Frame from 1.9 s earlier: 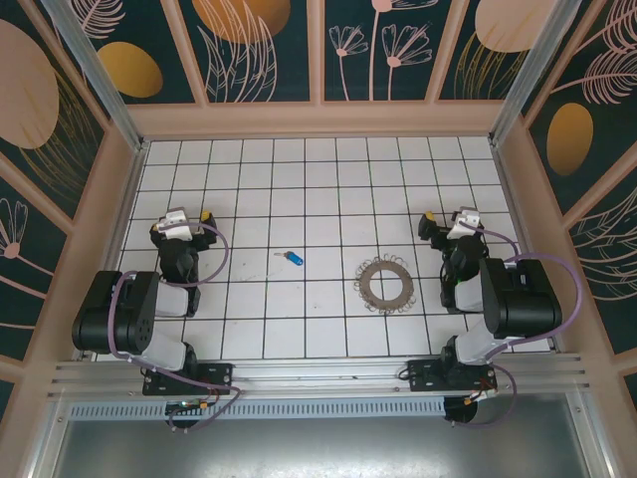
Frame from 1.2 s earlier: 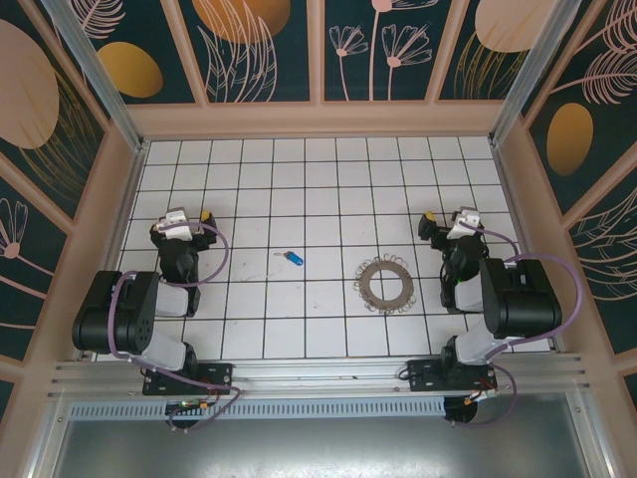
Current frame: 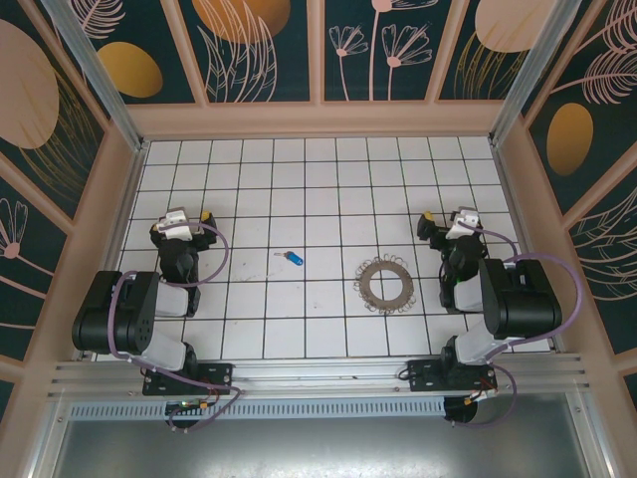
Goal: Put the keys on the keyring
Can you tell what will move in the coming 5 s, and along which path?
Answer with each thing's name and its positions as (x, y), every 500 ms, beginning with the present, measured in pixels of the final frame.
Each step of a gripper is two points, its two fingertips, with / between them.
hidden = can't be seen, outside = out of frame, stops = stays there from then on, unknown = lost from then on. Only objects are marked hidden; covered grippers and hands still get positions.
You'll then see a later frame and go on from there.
metal disc with keyrings: (385, 285) (385, 285) (385, 285) (385, 285) (385, 285) (385, 285) (385, 285) (383, 284) (374, 278) (364, 271) (354, 265)
robot's left gripper: (167, 220)/(202, 213) (163, 212)/(199, 204) (190, 202)/(222, 191) (283, 231)/(310, 236) (336, 251)/(361, 260) (356, 265)/(375, 273) (358, 272)/(367, 275) (358, 272)/(359, 272) (334, 252)/(334, 252) (325, 243)/(339, 251) (354, 247)/(366, 255)
robot's right gripper: (430, 212)/(464, 217) (432, 204)/(467, 210) (409, 219)/(438, 230) (397, 244)/(424, 255) (399, 253)/(424, 269) (413, 242)/(436, 258) (416, 240)/(440, 254) (417, 239)/(442, 252) (412, 240)/(435, 252) (394, 251)/(411, 256) (390, 250)/(406, 256)

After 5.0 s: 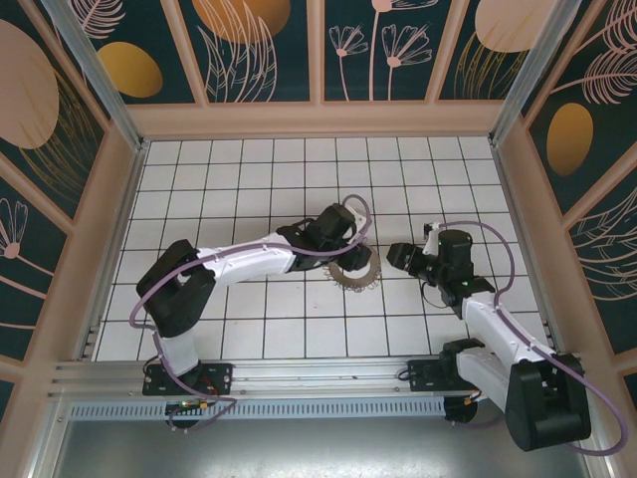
robot's left gripper: (353, 247)/(366, 254) (372, 260)/(380, 265) (374, 265)/(380, 269) (376, 268)/(379, 269) (376, 270)/(381, 273) (377, 273)/(379, 274) (376, 273)/(376, 273) (369, 269)/(369, 269) (353, 264)/(361, 270) (344, 242)/(357, 250) (342, 245)/(354, 252)
robot's right gripper: (390, 250)/(406, 256) (411, 242)/(430, 255) (412, 240)/(430, 253) (414, 239)/(432, 252) (415, 238)/(434, 251) (417, 238)/(436, 250) (414, 247)/(429, 258) (389, 273)/(400, 281) (386, 272)/(400, 279) (381, 273)/(392, 278) (378, 274)/(385, 277)

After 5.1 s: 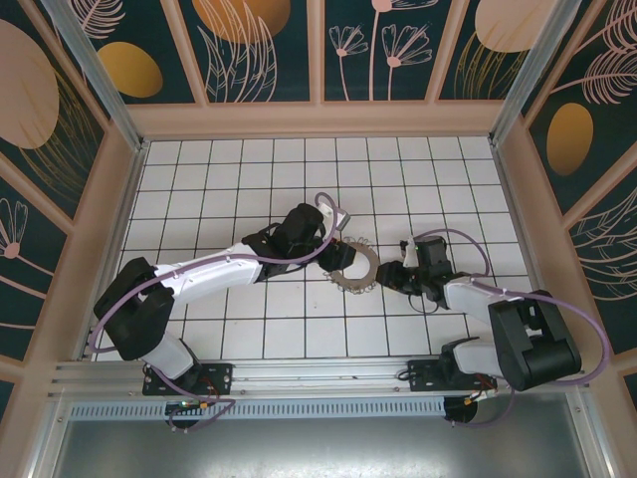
metal disc with keyrings: (354, 265) (354, 265) (354, 265) (347, 264) (347, 277) (337, 284) (326, 291) (325, 294) (325, 292) (321, 289) (317, 292)
robot's left gripper: (342, 245)/(354, 252) (341, 244)/(353, 251) (341, 241)/(352, 248) (330, 242)/(342, 250) (312, 242)/(327, 255) (305, 247)/(319, 269) (315, 261)/(321, 282) (322, 271)/(325, 284) (324, 281)/(324, 281) (319, 275)/(319, 275) (315, 276)/(315, 276)
robot's right gripper: (376, 275)/(384, 277) (378, 276)/(380, 277) (379, 275)/(379, 275) (370, 271)/(370, 271) (356, 255)/(356, 255) (336, 266)/(336, 266) (332, 273)/(332, 273) (330, 277)/(330, 277) (327, 277)/(327, 277) (331, 283)/(331, 262) (326, 271)/(327, 261)

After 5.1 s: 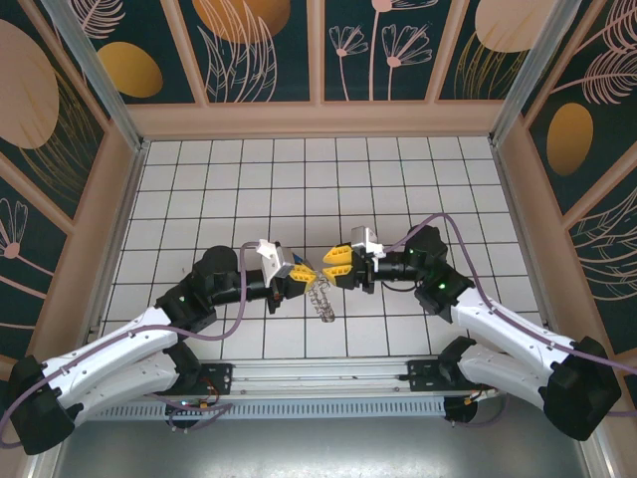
metal disc with keyrings: (317, 293) (315, 290) (314, 285) (311, 287) (305, 290) (290, 286) (274, 282) (263, 278) (260, 274) (248, 274) (246, 273)
robot's left gripper: (315, 276)/(315, 276) (315, 278)/(315, 278) (314, 278)/(314, 278) (310, 281)/(310, 281) (305, 280)/(305, 280) (289, 266)/(289, 266) (260, 259)/(260, 259) (249, 260)/(249, 260) (245, 260)/(245, 260) (243, 260)/(243, 260) (253, 263)/(253, 263)
robot's right gripper: (324, 271)/(324, 261) (320, 278)/(320, 271) (318, 278)/(318, 277) (312, 281)/(312, 281) (307, 283)/(306, 272) (314, 273)/(317, 255) (308, 254)/(318, 242) (287, 258)/(295, 248) (285, 260)/(290, 255) (294, 257)/(294, 257) (318, 263)/(318, 263)

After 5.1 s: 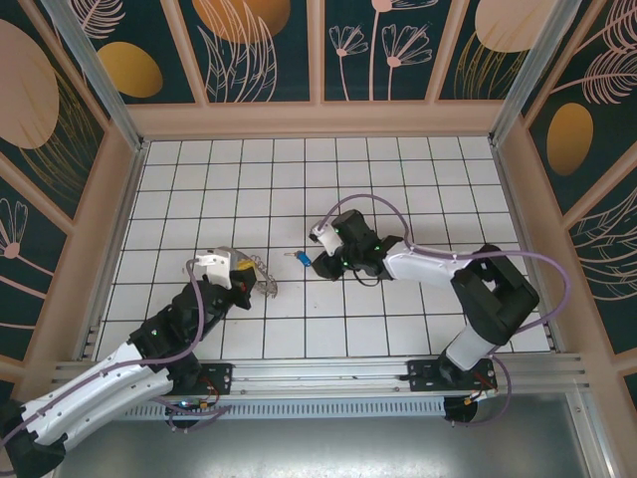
key with blue tag: (299, 258) hidden hidden hidden (317, 263) hidden hidden hidden hidden (317, 261) (318, 261)
robot's right gripper: (315, 265)/(319, 261) (291, 260)/(299, 254) (298, 252)/(298, 252) (315, 268)/(315, 268) (321, 272)/(326, 266) (309, 273)/(316, 263) (311, 262)/(311, 261) (315, 261)/(315, 261) (312, 259)/(317, 251) (305, 257)/(313, 246) (307, 256)/(312, 250)

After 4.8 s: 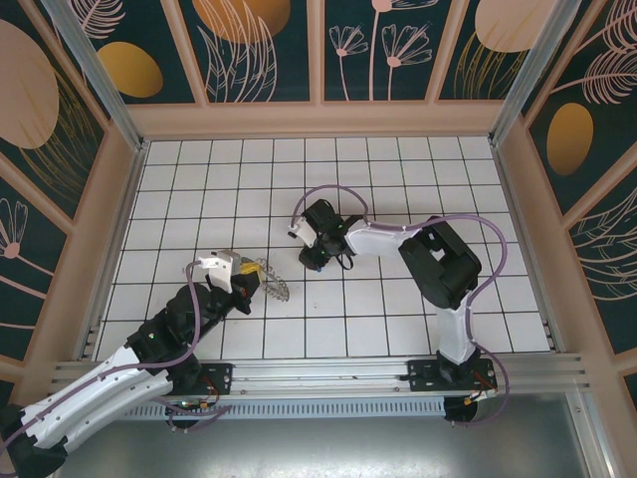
robot's right gripper: (307, 259)/(314, 251) (308, 256)/(311, 251) (308, 256)/(313, 250) (314, 261)/(319, 255) (315, 260)/(318, 257) (318, 261)/(323, 256) (318, 261)/(325, 254) (320, 254)/(326, 248) (323, 258)/(329, 252) stops

